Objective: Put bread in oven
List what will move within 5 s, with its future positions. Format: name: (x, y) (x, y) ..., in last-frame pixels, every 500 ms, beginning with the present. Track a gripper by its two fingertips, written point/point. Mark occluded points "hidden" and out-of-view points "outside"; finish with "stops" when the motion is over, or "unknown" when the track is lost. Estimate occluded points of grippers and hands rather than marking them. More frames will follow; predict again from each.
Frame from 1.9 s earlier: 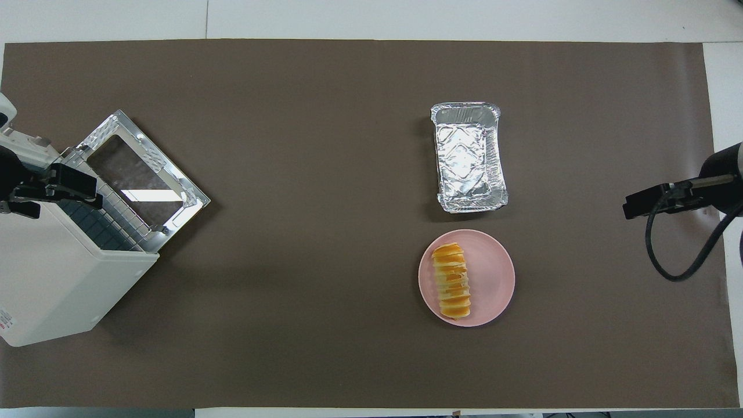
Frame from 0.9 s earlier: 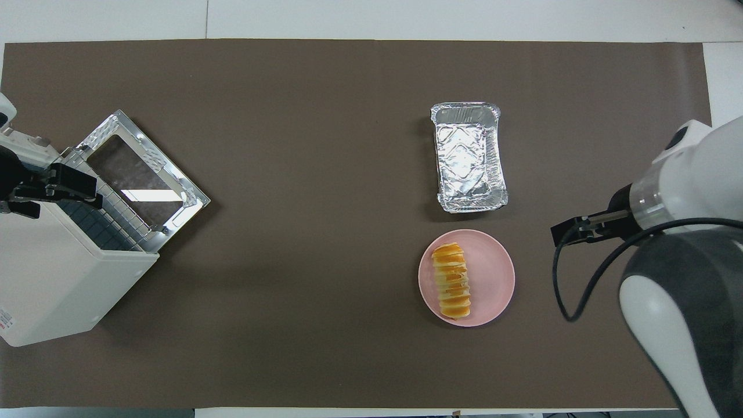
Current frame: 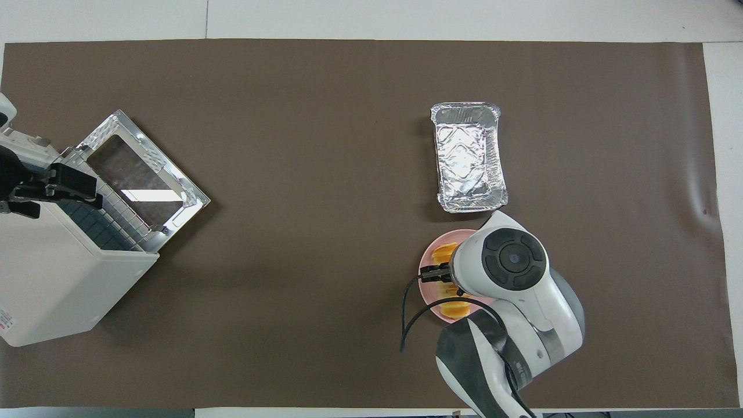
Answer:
golden ridged bread roll: (452, 280) (452, 279) (450, 270) (449, 261) (455, 217) (460, 170) (462, 151) stops
robot's right gripper: (481, 268)/(438, 273) (476, 273)/(436, 279) (460, 273)/(442, 276) (454, 254)/(447, 255) (482, 181)/(475, 182) (472, 151)/(465, 151) (466, 147)/(460, 148) (472, 152)/(454, 154) (506, 139)/(464, 143) (523, 135)/(484, 141) (510, 149)/(488, 154)

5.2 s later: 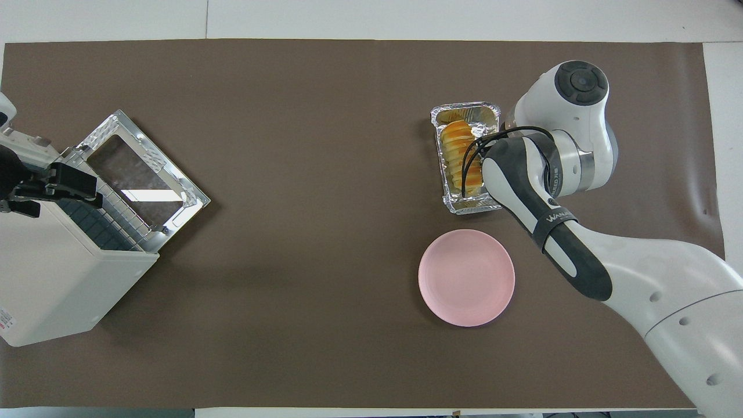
golden ridged bread roll: (462, 157) (469, 158) (411, 165) (336, 174) (313, 195) (316, 205) stops
aluminium foil tray: (471, 158) (473, 158) (412, 167) (335, 177) (314, 198) (318, 209) stops
robot's left gripper: (94, 199)/(33, 208) (91, 193)/(31, 202) (90, 193)/(29, 202) (89, 192)/(28, 202) (81, 185)/(20, 196) (85, 181)/(24, 191) (120, 172)/(60, 177) (228, 155)/(176, 156) (338, 187)/(293, 186) (366, 205)/(325, 204) (365, 206)/(334, 207)
robot's right gripper: (504, 149)/(493, 151) (500, 147)/(500, 147) (467, 145)/(466, 145) (361, 174)/(360, 174) (349, 201)/(349, 200) (351, 204)/(349, 204) (369, 202)/(334, 195) (469, 148)/(422, 135) (611, 135)/(561, 138) (698, 148)/(645, 158) (712, 184)/(655, 196)

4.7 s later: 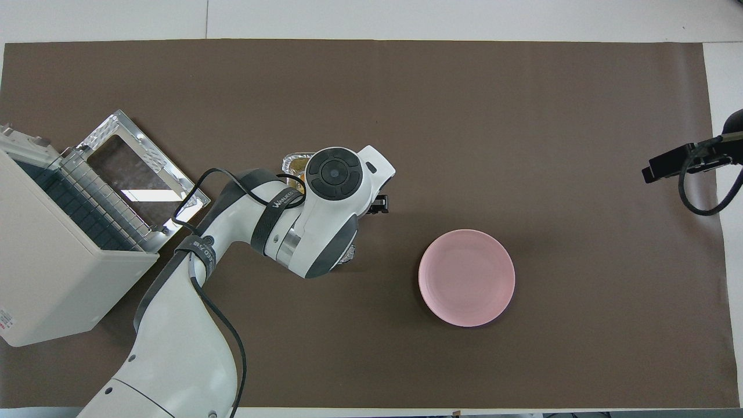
golden ridged bread roll: (317, 204) (317, 204) hidden hidden (125, 164) (88, 178) (72, 206) (77, 210) stops
aluminium foil tray: (319, 209) (319, 209) (310, 206) (206, 184) (119, 171) (86, 183) (71, 199) (75, 202) stops
robot's left gripper: (370, 207)/(331, 207) (357, 207)/(340, 208) (328, 190)/(328, 190) (221, 132)/(221, 132) (132, 138)/(131, 139) (103, 165)/(102, 166) (90, 186)/(89, 186) (93, 189)/(91, 190) (112, 169)/(74, 188) (93, 129)/(41, 154) (60, 171)/outside
robot's right gripper: (704, 165)/(649, 177) (720, 186)/(663, 196) (738, 179)/(678, 191) (738, 172)/(677, 184) stops

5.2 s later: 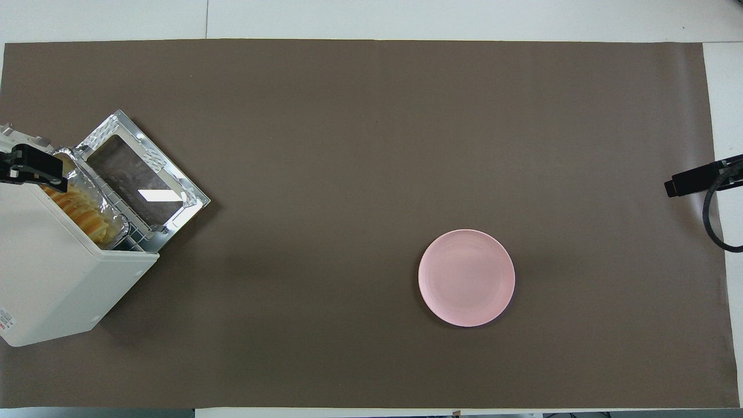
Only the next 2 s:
robot's left gripper: (58, 183)/outside (53, 211)/outside (41, 209)/outside (66, 205)/(1, 207) (71, 198)/(6, 199)

